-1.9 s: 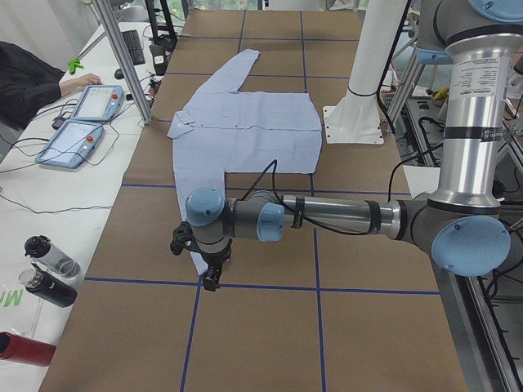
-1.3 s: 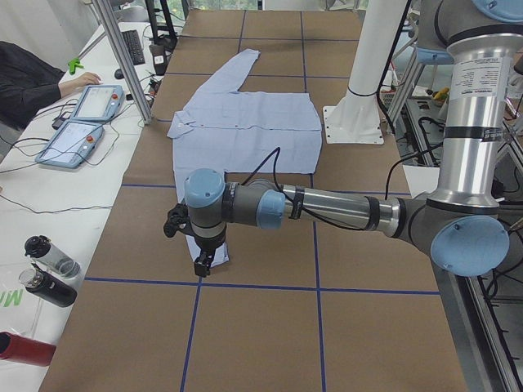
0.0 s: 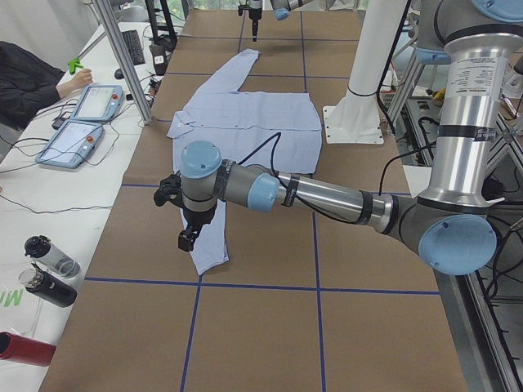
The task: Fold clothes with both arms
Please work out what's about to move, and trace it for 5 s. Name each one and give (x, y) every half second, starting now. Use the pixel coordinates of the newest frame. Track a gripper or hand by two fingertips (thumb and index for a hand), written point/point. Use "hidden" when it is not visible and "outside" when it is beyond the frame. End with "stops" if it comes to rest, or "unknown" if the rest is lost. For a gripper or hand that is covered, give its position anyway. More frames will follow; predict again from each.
robot's right gripper: (255, 43)/(256, 37) (256, 50)/(257, 44) (257, 54)/(258, 48) (258, 55)/(258, 50) stops

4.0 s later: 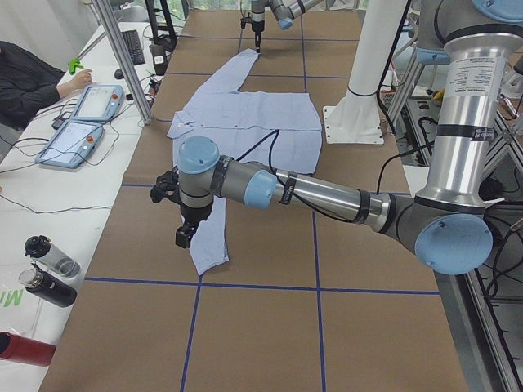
robot's left gripper: (187, 245)/(203, 221) (187, 244)/(203, 220) (187, 244)/(203, 219) (186, 243)/(203, 219) (186, 242)/(202, 218) (186, 241)/(202, 217) (185, 239)/(202, 215) (185, 237)/(202, 214) stops

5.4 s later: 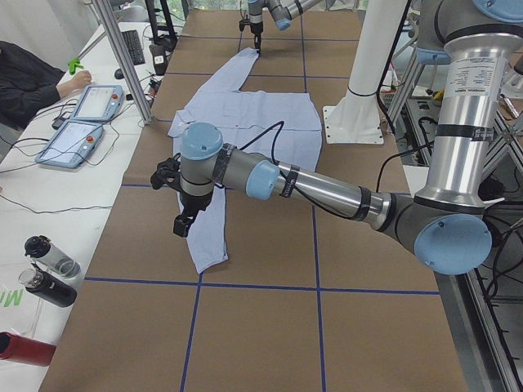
human hand: (84, 72)/(92, 77) (84, 72)/(92, 77) (84, 72)/(92, 77) (84, 72)/(92, 77) (83, 70)/(91, 75) (80, 65)/(88, 66) (77, 61)/(85, 61) (72, 58)/(81, 60) stops
robot's left gripper: (184, 234)/(201, 211) (184, 234)/(201, 211) (184, 235)/(201, 211) (186, 237)/(203, 214) (188, 242)/(204, 217) (189, 246)/(205, 222) (189, 247)/(205, 223) (189, 250)/(204, 225) stops
robot's right gripper: (259, 55)/(260, 53) (258, 52)/(258, 52) (252, 45)/(252, 44) (239, 49)/(239, 49) (223, 70)/(223, 69) (214, 90)/(214, 90) (217, 106)/(217, 106) (221, 122)/(221, 121) (221, 131)/(221, 130) (221, 135)/(219, 132) (226, 140)/(219, 128)

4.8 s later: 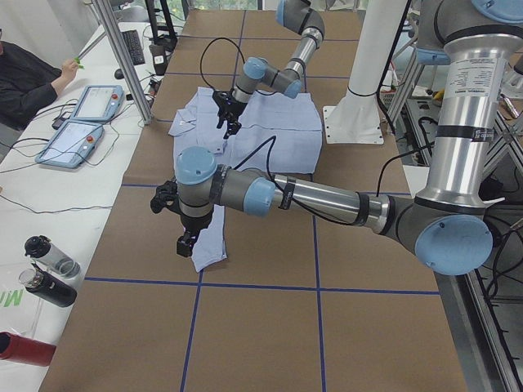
human hand: (72, 59)/(80, 62) (70, 58)/(80, 62) (69, 58)/(79, 61) (70, 60)/(80, 63) (73, 63)/(82, 65) (74, 64)/(83, 67) (76, 66)/(85, 70) (79, 70)/(88, 74) (82, 74)/(91, 78) stops
robot's left gripper: (189, 253)/(204, 228) (189, 251)/(203, 226) (195, 242)/(203, 217) (195, 258)/(200, 233) (197, 272)/(200, 250) (198, 272)/(200, 252) (200, 273)/(201, 256) (202, 272)/(204, 259) (203, 270)/(204, 262) (203, 262)/(203, 262) (199, 227)/(199, 227)
robot's right gripper: (225, 139)/(219, 130) (229, 133)/(221, 120) (236, 102)/(231, 90) (246, 78)/(243, 67) (250, 71)/(248, 61) (250, 70)/(247, 60) (250, 70)/(247, 60) (250, 70)/(247, 60) (249, 70)/(247, 60) (248, 69)/(246, 59) (247, 66)/(245, 56)

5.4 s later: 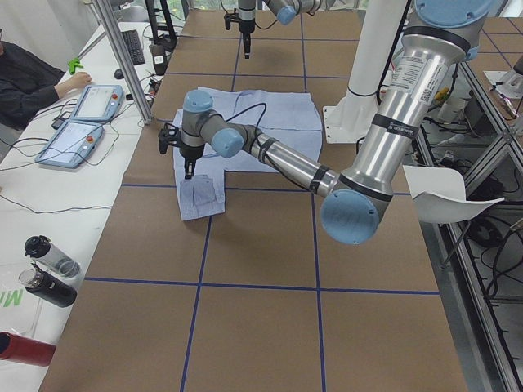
light blue shirt: (239, 141) (242, 137) (244, 133) stops
robot's left gripper: (188, 179)/(189, 179) (194, 129)/(194, 129) (207, 88)/(207, 88) (213, 74)/(213, 74) (219, 80)/(219, 80) (231, 94)/(230, 94) (249, 93)/(248, 87) (250, 99)/(247, 82) (247, 114)/(244, 97) (250, 125)/(249, 107) (250, 137)/(248, 119)
robot's right gripper: (247, 60)/(246, 50) (249, 46)/(247, 36) (248, 41)/(246, 32) (248, 41)/(246, 31) (248, 41)/(246, 31) (248, 42)/(246, 32) (248, 41)/(246, 32) (247, 42)/(245, 33) (251, 53)/(250, 45) (267, 71)/(266, 64) (290, 85)/(290, 77)

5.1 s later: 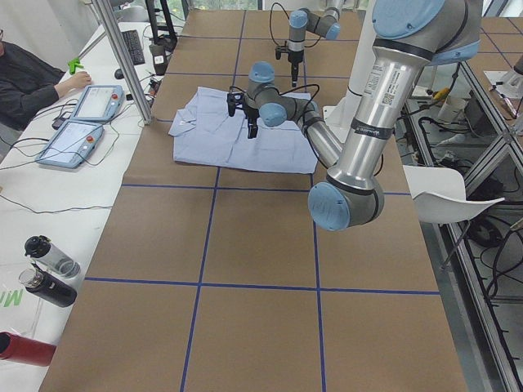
robot's left gripper: (250, 138)/(248, 120) (250, 139)/(248, 121) (251, 139)/(249, 122) (252, 139)/(250, 122) (252, 139)/(250, 122) (252, 139)/(250, 122) (252, 139)/(250, 122) (251, 139)/(250, 122) (252, 141)/(250, 123) (260, 158)/(257, 142) (291, 172)/(285, 156)
robot's right gripper: (294, 88)/(294, 79) (304, 93)/(304, 85) (307, 96)/(306, 87) (308, 98)/(307, 89) (309, 98)/(308, 90) (309, 98)/(309, 93) (310, 98)/(309, 93) (309, 96)/(309, 95) (308, 94)/(308, 94) (305, 91)/(305, 91) (303, 90)/(303, 90)

